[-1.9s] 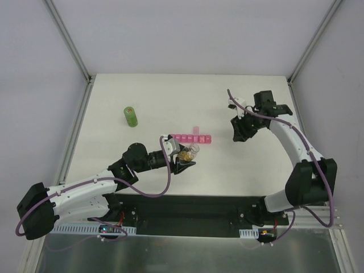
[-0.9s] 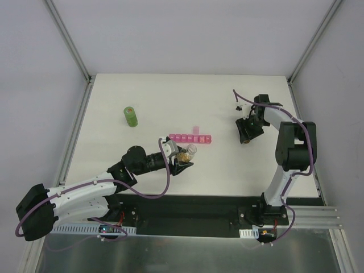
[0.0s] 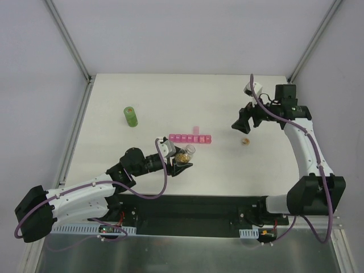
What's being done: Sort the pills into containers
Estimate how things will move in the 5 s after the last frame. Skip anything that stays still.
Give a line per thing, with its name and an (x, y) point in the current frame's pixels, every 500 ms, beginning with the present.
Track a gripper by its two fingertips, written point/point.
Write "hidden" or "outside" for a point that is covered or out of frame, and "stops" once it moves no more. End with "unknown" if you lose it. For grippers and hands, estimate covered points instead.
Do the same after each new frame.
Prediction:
clear pill bottle: (185, 155) (184, 153) (183, 151) (182, 150) (180, 152) (179, 153) (173, 158) (173, 162) (173, 167) (175, 167) (177, 167)
robot's left gripper: (188, 151)/(192, 162) (188, 148)/(193, 158) (188, 146)/(193, 157) (187, 144)/(192, 155) (181, 149)/(186, 158) (180, 147)/(183, 157) (172, 154)/(175, 165) (172, 157)/(174, 168) (173, 163)/(174, 174) (175, 164)/(176, 174) (175, 158)/(177, 169)
robot's right gripper: (232, 126)/(242, 113) (216, 134)/(212, 115) (212, 142)/(213, 123) (203, 140)/(205, 119) (212, 144)/(214, 128) (212, 143)/(210, 127) (208, 146)/(205, 131) (206, 146)/(204, 134) (207, 147)/(206, 140) (211, 152)/(210, 138) (203, 150)/(207, 139)

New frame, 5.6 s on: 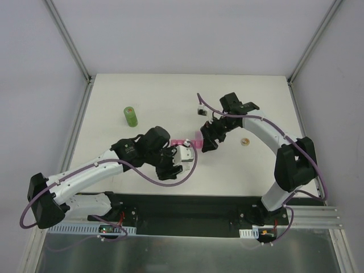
clear pill bottle: (179, 166) (178, 154) (181, 149) hidden hidden hidden hidden hidden hidden hidden hidden
robot's left gripper: (176, 164)/(177, 175) (173, 155)/(176, 165) (175, 156)/(178, 165) (182, 148)/(183, 156) (187, 142)/(188, 150) stops
robot's right gripper: (202, 151)/(208, 141) (205, 148)/(211, 139) (210, 144)/(217, 136) (215, 144)/(221, 138) (218, 140)/(224, 135) stops

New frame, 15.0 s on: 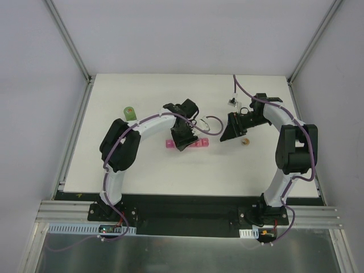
clear pill bottle: hidden hidden hidden (180, 143) (175, 142) (171, 142) (170, 143) (170, 145) (170, 147) (178, 152) (185, 158)
small orange bottle cap: (245, 142) (245, 142) (245, 142) (245, 142) (245, 142) (245, 142) (245, 142) (245, 142) (246, 142) (228, 143) (211, 149)
robot's left gripper: (181, 141)/(183, 149) (182, 139)/(184, 147) (180, 139)/(183, 147) (180, 140)/(185, 149) (181, 135)/(185, 146) (176, 135)/(181, 147) (177, 137)/(181, 148) (176, 138)/(181, 150) (176, 140)/(181, 152) (185, 148)/(188, 159) (192, 155)/(193, 167)
robot's right gripper: (220, 140)/(225, 139) (220, 140)/(225, 138) (221, 140)/(226, 137) (223, 138)/(227, 132) (230, 135)/(236, 121) (244, 135)/(255, 124) (243, 141)/(254, 131) (241, 145)/(249, 137) (243, 143)/(248, 139) (224, 137)/(226, 130) (210, 156)/(208, 147)

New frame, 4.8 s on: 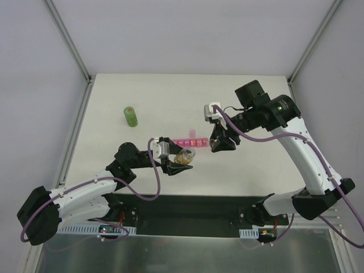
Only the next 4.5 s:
clear pill bottle: (184, 156) (192, 159) (195, 160) (195, 162) (195, 163) (196, 158) (197, 158) (198, 161) stops
small orange bottle cap: (213, 143) (206, 152) (203, 155) (202, 157) (201, 159) hidden hidden (204, 156) stops
robot's left gripper: (192, 152)/(193, 164) (199, 157)/(199, 168) (201, 159)/(201, 171) (202, 163)/(202, 174) (199, 163)/(200, 173) (201, 152)/(203, 163) (203, 154)/(204, 165) (203, 163)/(203, 174) stops
robot's right gripper: (212, 150)/(210, 141) (206, 160)/(203, 151) (204, 160)/(202, 151) (204, 163)/(201, 154) (201, 163)/(201, 156) (193, 161)/(197, 149) (200, 155)/(198, 135) (211, 167)/(198, 144) (206, 165)/(196, 149) (205, 166)/(200, 156)

